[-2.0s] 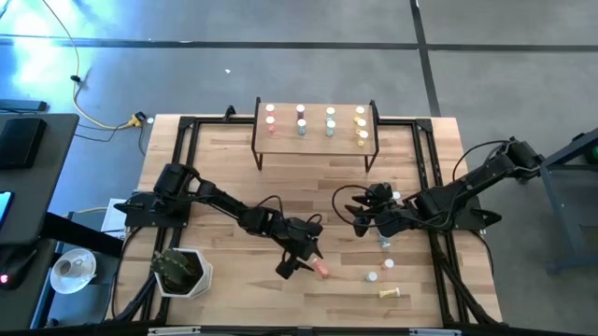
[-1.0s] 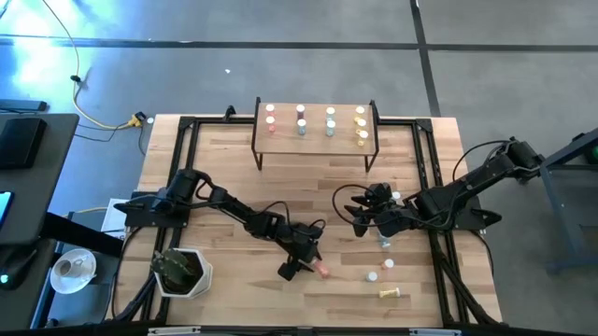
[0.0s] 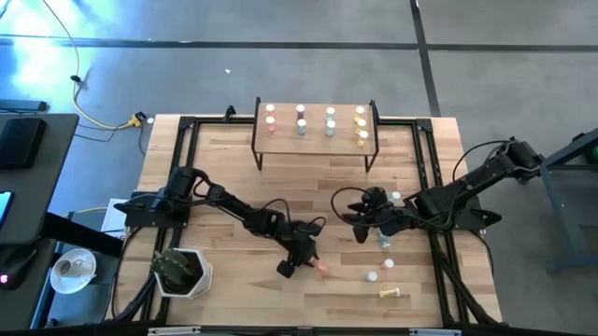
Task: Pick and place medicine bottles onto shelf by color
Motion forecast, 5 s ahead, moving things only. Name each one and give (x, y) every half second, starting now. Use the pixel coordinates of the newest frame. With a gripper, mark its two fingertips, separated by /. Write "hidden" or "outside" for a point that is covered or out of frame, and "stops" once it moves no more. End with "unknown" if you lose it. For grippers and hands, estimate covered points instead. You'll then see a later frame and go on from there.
pink bottle with white cap: (320, 267) (314, 237) (310, 213) (309, 204) stops
robot's left gripper: (318, 260)/(314, 266) (317, 232)/(313, 238) (308, 206)/(304, 213) (307, 196)/(304, 201) (312, 202)/(307, 207) (312, 203)/(307, 207) (313, 202)/(308, 206) (313, 202)/(308, 206) (312, 200)/(308, 204) (309, 189)/(304, 199) (300, 181)/(297, 194)
robot's right gripper: (342, 215)/(347, 207) (341, 223)/(345, 215) (333, 212)/(337, 201) (328, 197)/(329, 188) (320, 207)/(321, 199) (315, 215)/(315, 207) (313, 215)/(313, 208) (313, 213)/(313, 211) (312, 213)/(312, 210) (312, 209)/(312, 206) (313, 207)/(313, 204)

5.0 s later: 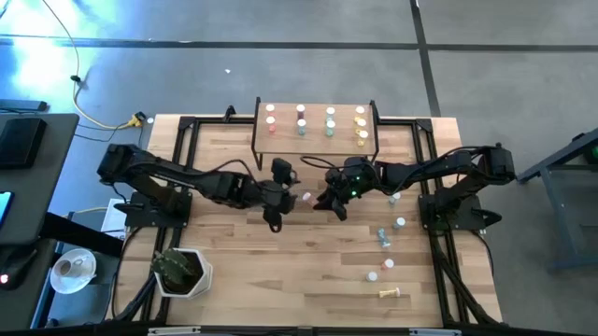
pink bottle with white cap: (310, 202) (306, 193) (302, 195) (284, 201) (281, 203) (279, 203) (279, 203) (279, 202) (278, 198) (275, 188) (263, 147)
robot's left gripper: (300, 181)/(297, 194) (288, 174)/(287, 188) (284, 179)/(283, 193) (281, 190)/(280, 203) (279, 194)/(277, 207) (281, 197)/(279, 208) (280, 199)/(278, 206) (280, 199)/(278, 206) (278, 195)/(277, 202) (273, 183)/(273, 190) (265, 147)/(266, 154)
robot's right gripper: (313, 207)/(313, 204) (308, 198)/(308, 193) (301, 200)/(302, 195) (284, 207)/(285, 202) (280, 210)/(280, 205) (279, 209)/(279, 204) (279, 209)/(279, 204) (279, 209)/(279, 203) (280, 209)/(281, 198) (286, 203)/(287, 190) (298, 178)/(301, 167)

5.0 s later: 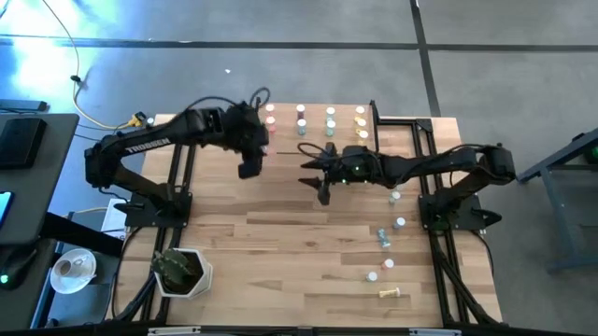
pink bottle with white cap: (263, 147) (256, 119) (264, 123) (269, 127) (271, 131) stops
robot's left gripper: (265, 147)/(266, 154) (257, 115)/(259, 123) (260, 110)/(263, 117) (265, 125)/(266, 131) (268, 129)/(269, 136) (269, 133)/(271, 139) (268, 131)/(270, 137) (268, 130)/(270, 139) (266, 127)/(268, 136) (264, 124)/(266, 134) (270, 143)/(270, 153)
robot's right gripper: (298, 178)/(301, 167) (303, 165)/(307, 154) (304, 166)/(308, 156) (305, 167)/(309, 156) (305, 167)/(309, 156) (305, 167)/(309, 156) (305, 167)/(309, 156) (305, 167)/(309, 156) (305, 167)/(309, 156) (306, 166)/(310, 155) (324, 162)/(327, 151)

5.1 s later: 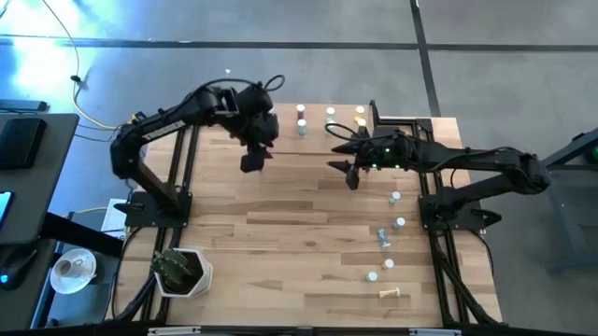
green bottle with white cap: (394, 198) (394, 198) (394, 198) hidden hidden (394, 198) (394, 198) (392, 198) hidden hidden (383, 203)
robot's left gripper: (271, 147)/(271, 157) (279, 165)/(278, 174) (289, 183)/(288, 192) (290, 186)/(289, 196) stops
robot's right gripper: (327, 162)/(331, 151) (340, 177)/(344, 167) (353, 196)/(359, 188) (375, 198)/(385, 193) (388, 192)/(399, 189) (390, 195)/(402, 192) (388, 196)/(400, 194) (385, 201)/(397, 199) (374, 208)/(384, 204) (362, 230)/(368, 221) (365, 248)/(368, 236)

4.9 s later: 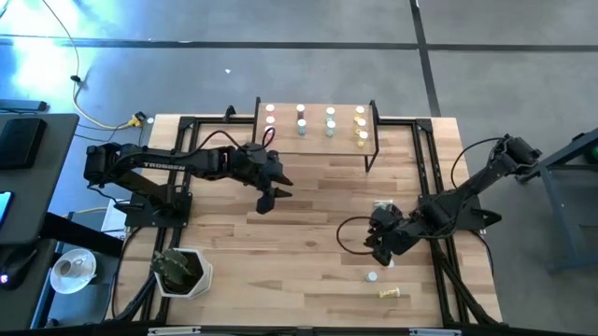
green bottle with white cap: (371, 277) (371, 277) (371, 277) (371, 277) (372, 277) (372, 277) (367, 276) (343, 246) (334, 188) (336, 142) (335, 131)
robot's left gripper: (292, 186)/(292, 196) (292, 206)/(290, 216) (291, 212)/(289, 221) (292, 206)/(291, 216) (292, 205)/(291, 215) (292, 205)/(291, 215) (292, 205)/(291, 214) (292, 195)/(292, 206) (293, 194)/(293, 204) (299, 185)/(298, 197) (296, 165)/(296, 176)
robot's right gripper: (364, 244)/(368, 233) (372, 266)/(371, 253) (374, 281)/(373, 268) (372, 286)/(370, 272) (371, 285)/(369, 272) (371, 283)/(370, 275) (366, 283)/(365, 275) (340, 251)/(340, 242) (329, 193)/(330, 185) (336, 137)/(339, 130) (334, 140)/(337, 134)

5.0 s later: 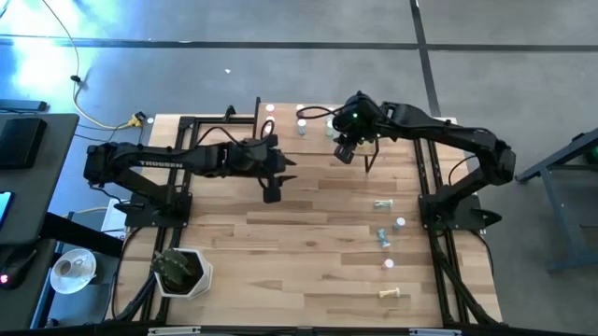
robot's left gripper: (296, 165)/(296, 176) (293, 153)/(294, 163) (291, 147)/(293, 157) stops

